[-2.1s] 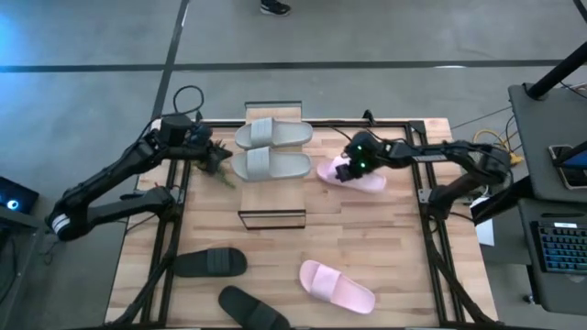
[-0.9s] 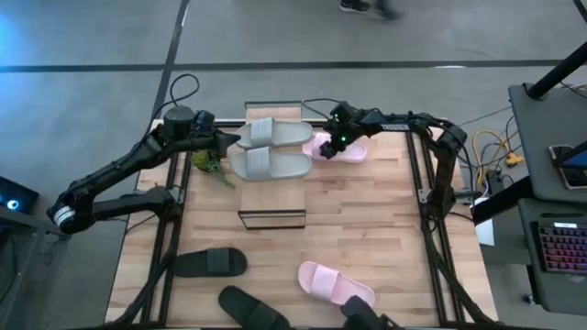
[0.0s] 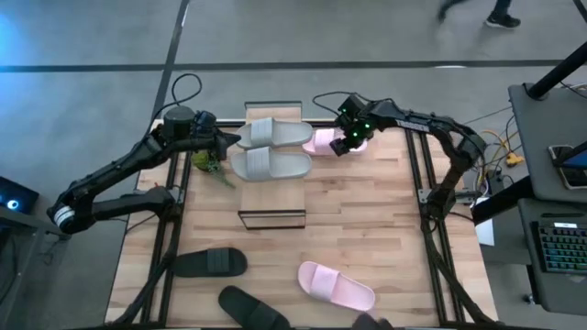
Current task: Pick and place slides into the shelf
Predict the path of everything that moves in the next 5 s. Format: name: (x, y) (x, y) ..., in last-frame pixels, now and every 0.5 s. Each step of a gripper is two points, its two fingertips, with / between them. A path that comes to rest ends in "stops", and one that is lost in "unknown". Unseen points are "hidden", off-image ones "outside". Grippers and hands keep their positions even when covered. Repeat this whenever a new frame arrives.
pink slide: (337, 286) (337, 286) (337, 286) (336, 286) (335, 287) (345, 272) (363, 248) (367, 227) (361, 207) (356, 187) (351, 173)
robot's right gripper: (336, 154)/(341, 151) (361, 202)/(364, 202) (355, 255)/(355, 255) (335, 287)/(338, 286) (325, 287)/(333, 287) (329, 279)/(329, 279) (349, 253)/(349, 253) (364, 213)/(364, 213) (365, 186)/(365, 185) (355, 178)/(355, 178) (343, 169)/(343, 169)

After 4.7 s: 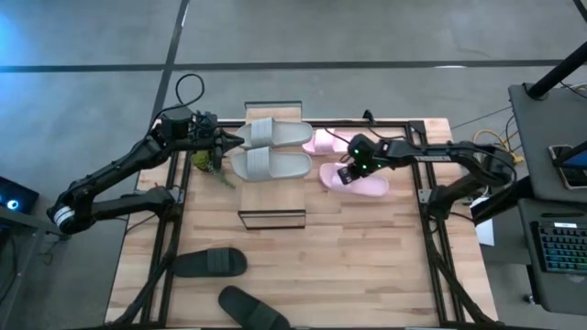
pink slide: (354, 180) (349, 169) (352, 171) (350, 171) (350, 171) (350, 171) (347, 169) (346, 169) (346, 169) (346, 169) (336, 168)
robot's right gripper: (347, 174)/(347, 174) (342, 162)/(342, 162) (346, 165)/(349, 164) (348, 167)/(355, 162) (358, 172)/(364, 168) (381, 184)/(386, 181) (380, 183)/(380, 183) (366, 175)/(366, 175) (381, 178)/(382, 178) (383, 176)/(384, 176) (368, 168)/(368, 168)

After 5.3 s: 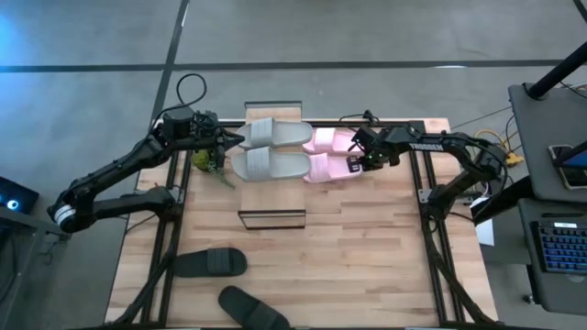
robot's right gripper: (364, 169)/(364, 169) (376, 162)/(377, 162) (371, 152)/(372, 152) (361, 140)/(361, 140) (365, 146)/(365, 146) (359, 142)/(359, 142) (368, 155)/(368, 155) (366, 166)/(367, 166) (358, 169)/(358, 169) (350, 183)/(351, 183) (327, 186)/(327, 186)

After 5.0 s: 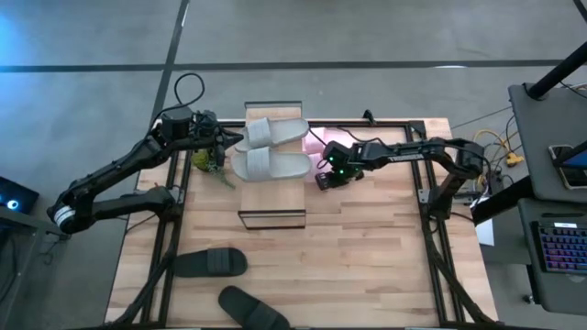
robot's left gripper: (241, 136)/(241, 136) (240, 136)/(240, 136) (240, 136)/(240, 136) (240, 136)/(240, 136) (241, 136)/(241, 136) (241, 136)/(241, 136) (241, 136)/(241, 136) (241, 137)/(241, 137) (233, 156)/(233, 156) (238, 176)/(238, 176) (247, 231)/(247, 231)
robot's right gripper: (327, 186)/(327, 186) (326, 186)/(326, 186) (323, 186)/(324, 186) (324, 188)/(324, 188) (316, 184)/(317, 184) (317, 177)/(317, 177) (318, 172)/(318, 173) (318, 188)/(318, 188) (337, 206)/(338, 206) (339, 222)/(346, 220) (341, 230)/(348, 227)

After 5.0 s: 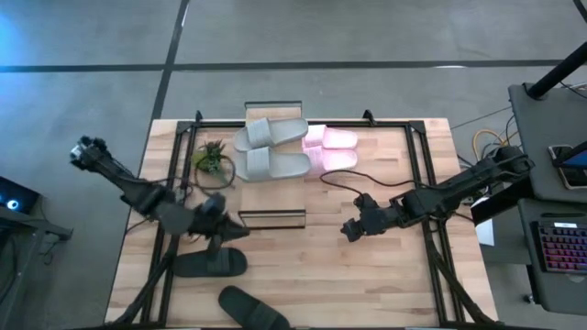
black slide: (210, 263) (210, 263) (210, 263) (222, 262) (244, 267) (250, 271) (250, 271) (250, 271) (259, 268) (280, 261) (297, 256)
robot's left gripper: (247, 231)/(247, 231) (221, 249)/(222, 250) (204, 259)/(213, 263) (212, 267)/(220, 269) (250, 271)/(251, 272) (274, 266)/(274, 266) (237, 266)/(238, 266) (248, 271)/(250, 273) (253, 274)/(257, 278) (285, 272)/(285, 272) (307, 263)/(307, 264)

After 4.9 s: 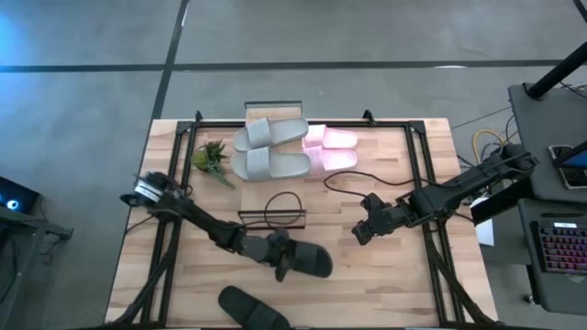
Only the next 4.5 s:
robot's left gripper: (303, 263)/(303, 263) (299, 263)/(302, 269) (273, 253)/(277, 262) (260, 244)/(261, 245) (284, 257)/(284, 257) (263, 242)/(263, 242) (210, 215)/(210, 215) (224, 217)/(224, 217) (237, 215)/(237, 215) (229, 220)/(229, 220)

